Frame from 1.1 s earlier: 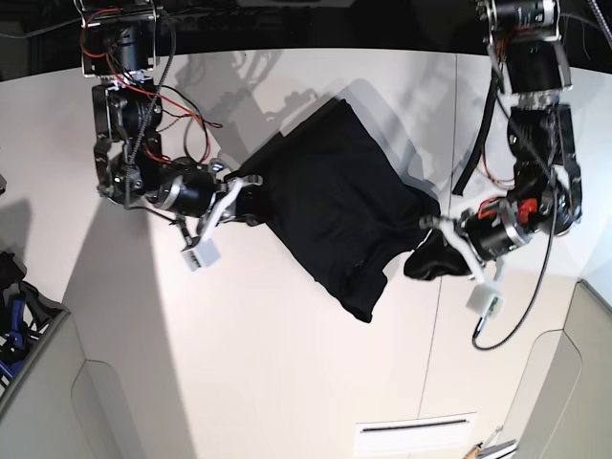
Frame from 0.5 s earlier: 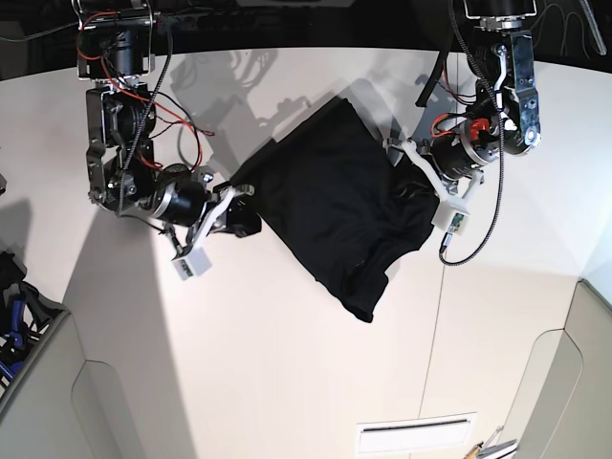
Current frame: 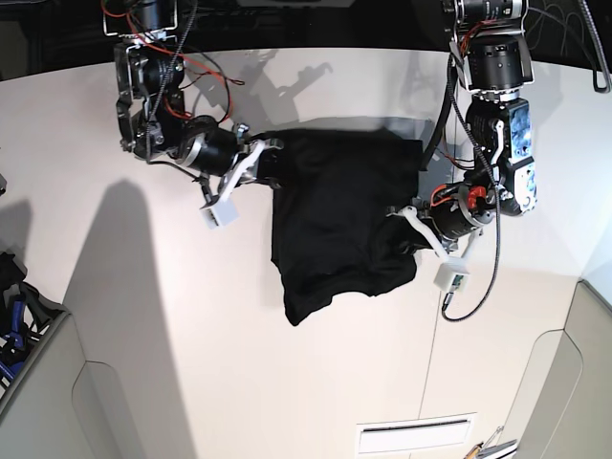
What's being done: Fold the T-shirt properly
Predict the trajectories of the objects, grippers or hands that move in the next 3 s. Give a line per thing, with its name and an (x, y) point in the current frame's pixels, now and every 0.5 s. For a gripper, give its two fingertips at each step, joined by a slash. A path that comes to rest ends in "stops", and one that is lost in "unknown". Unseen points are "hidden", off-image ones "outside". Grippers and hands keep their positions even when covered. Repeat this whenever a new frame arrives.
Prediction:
robot's left gripper: (396, 249)/(389, 247) (451, 212)/(446, 210) (491, 62)/(485, 59) outside outside outside outside
robot's right gripper: (302, 182)/(301, 182) (263, 183)/(263, 183) (223, 69)/(223, 69) outside outside outside outside

